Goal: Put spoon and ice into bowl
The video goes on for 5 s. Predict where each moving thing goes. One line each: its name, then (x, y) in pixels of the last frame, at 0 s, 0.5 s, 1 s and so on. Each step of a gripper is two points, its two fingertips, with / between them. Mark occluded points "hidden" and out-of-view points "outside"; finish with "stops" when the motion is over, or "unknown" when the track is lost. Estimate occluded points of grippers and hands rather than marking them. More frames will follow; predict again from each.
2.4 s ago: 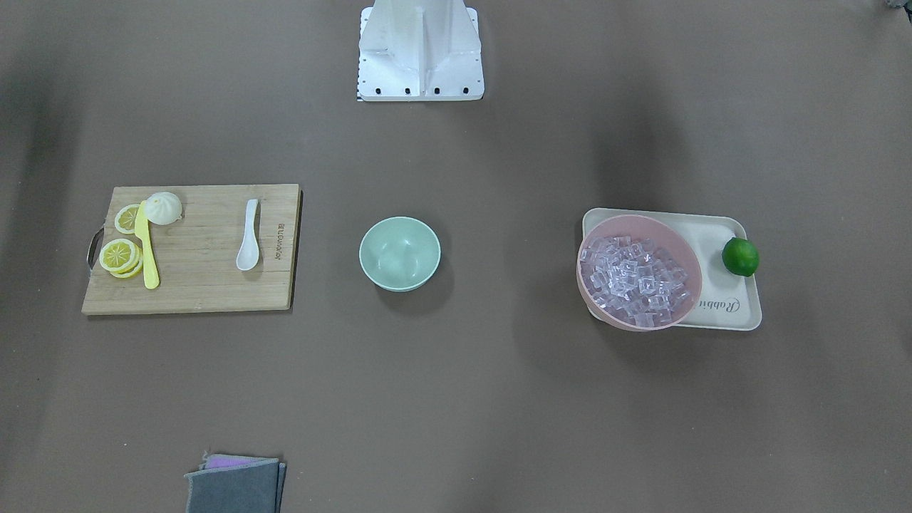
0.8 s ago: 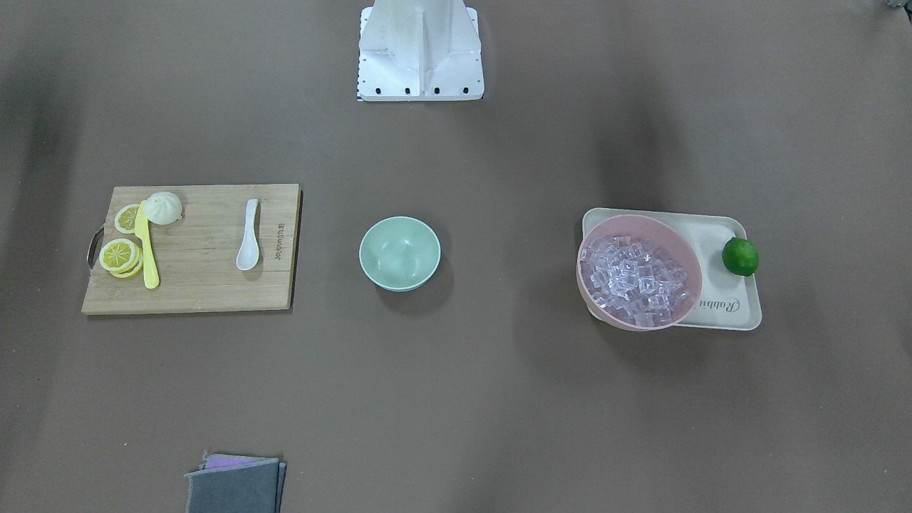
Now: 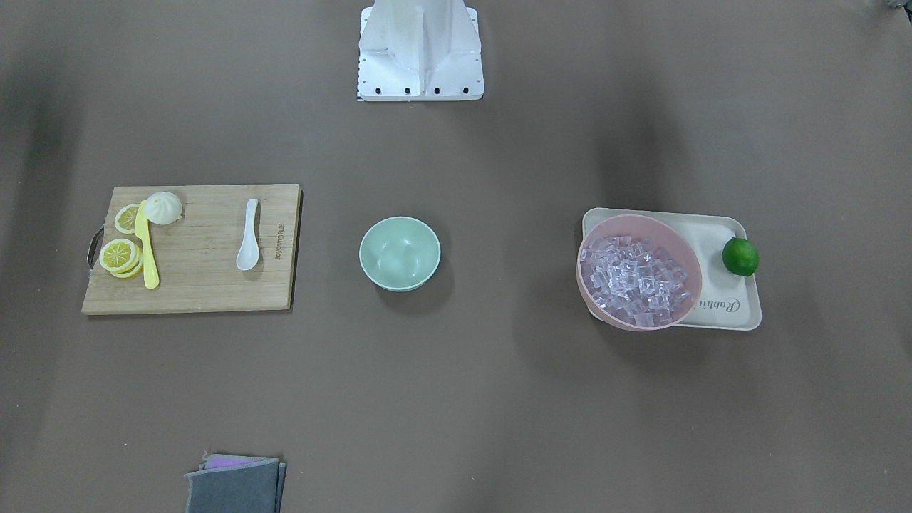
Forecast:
robot's left gripper: outside outside outside outside (872, 228)/(815, 233) (743, 248)/(690, 255) (696, 277)/(645, 285) (687, 287)/(638, 293) (683, 283)/(634, 288) (677, 285)/(644, 289) (673, 285)/(650, 288)
robot's right gripper: outside outside outside outside outside outside outside outside (19, 205)/outside (31, 204)/outside (38, 205)/outside

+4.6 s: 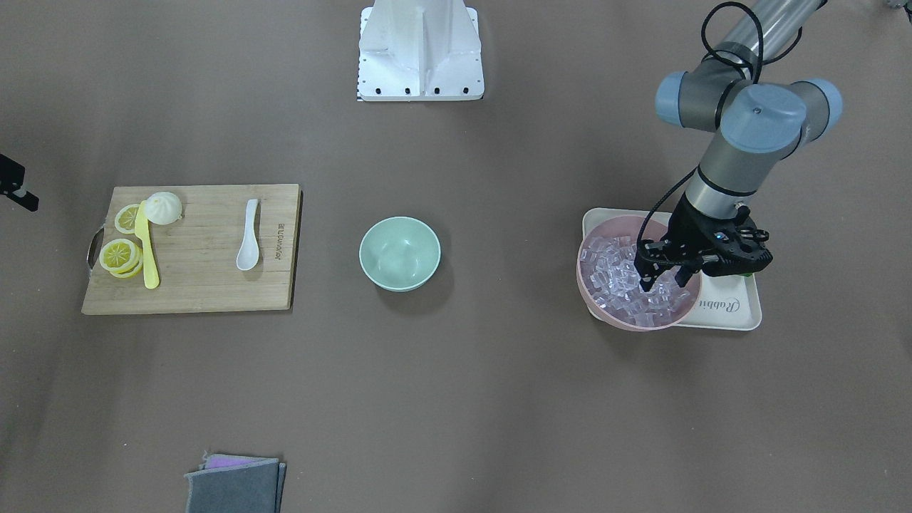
robot's left gripper: (677, 285)/(644, 289) (669, 286)/(652, 288) (651, 277)/(651, 277) (659, 270)/(659, 270) (660, 277)/(640, 278) (646, 273)/(598, 274) (630, 280)/(600, 281) (629, 287)/(601, 288) (626, 289)/(603, 290) (617, 290)/(604, 290) (627, 289)/(613, 289)

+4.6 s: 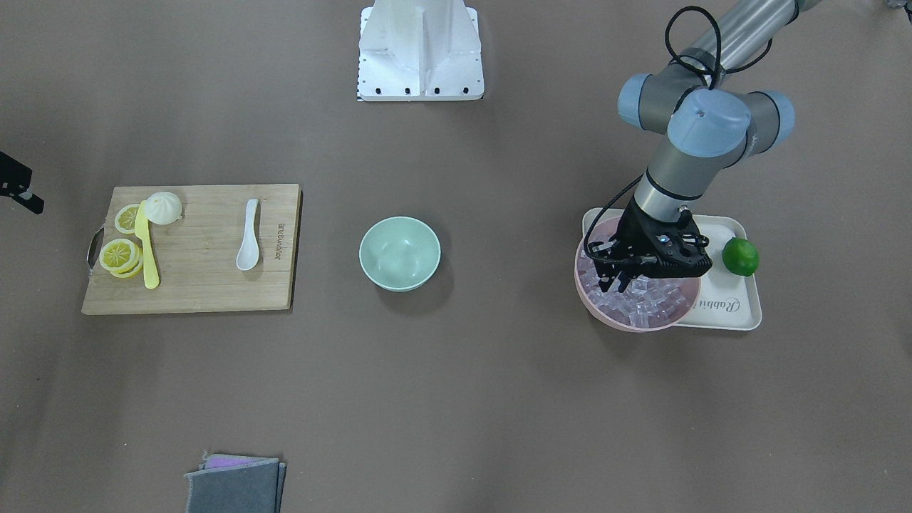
white ceramic spoon: (248, 238) (248, 238) (248, 238) (248, 238) (248, 238) (248, 238) (248, 238) (248, 238) (252, 240) (256, 243) (278, 242)
clear ice cube: (614, 286) (615, 281) (615, 276) (574, 268) (488, 257) (441, 251) (412, 250) (398, 255) (399, 261) (401, 267) (402, 269)
robot's left gripper: (617, 289)/(603, 290) (635, 287)/(621, 287) (639, 279)/(624, 279) (553, 273)/(538, 274) (480, 262)/(465, 263) (436, 253)/(422, 253) (413, 257)/(399, 258) (401, 260)/(387, 261) (395, 260)/(381, 260) (408, 256)/(376, 257) (453, 230)/(399, 225)
robot's right gripper: (38, 207)/outside (39, 207)/outside (94, 212)/(33, 226) (194, 214)/(138, 219) (244, 208)/(197, 214) (263, 212)/(229, 217) (270, 220)/(237, 225) (266, 223)/(235, 228) (258, 228)/(243, 230) (259, 228)/(250, 229) (280, 228)/(271, 229)

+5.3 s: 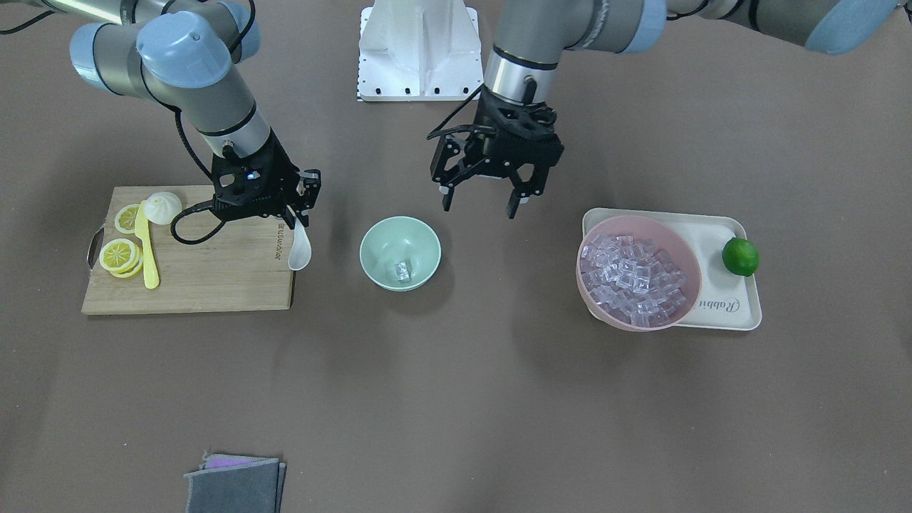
white ceramic spoon: (299, 241) (337, 239) (374, 236) (396, 236) (401, 238) (406, 240) stops
robot's left gripper: (510, 218)/(451, 211) (710, 237)/(641, 227) (830, 239)/(754, 226) (839, 248)/(764, 239) (842, 258)/(769, 250) (881, 248)/(811, 247) outside/(900, 222) outside outside stops
robot's right gripper: (305, 225)/(295, 227) (352, 233)/(342, 235) (390, 226)/(380, 227) (408, 213)/(399, 215) (396, 229)/(352, 237) (257, 242)/(197, 262) (115, 260)/(46, 286) outside outside outside outside

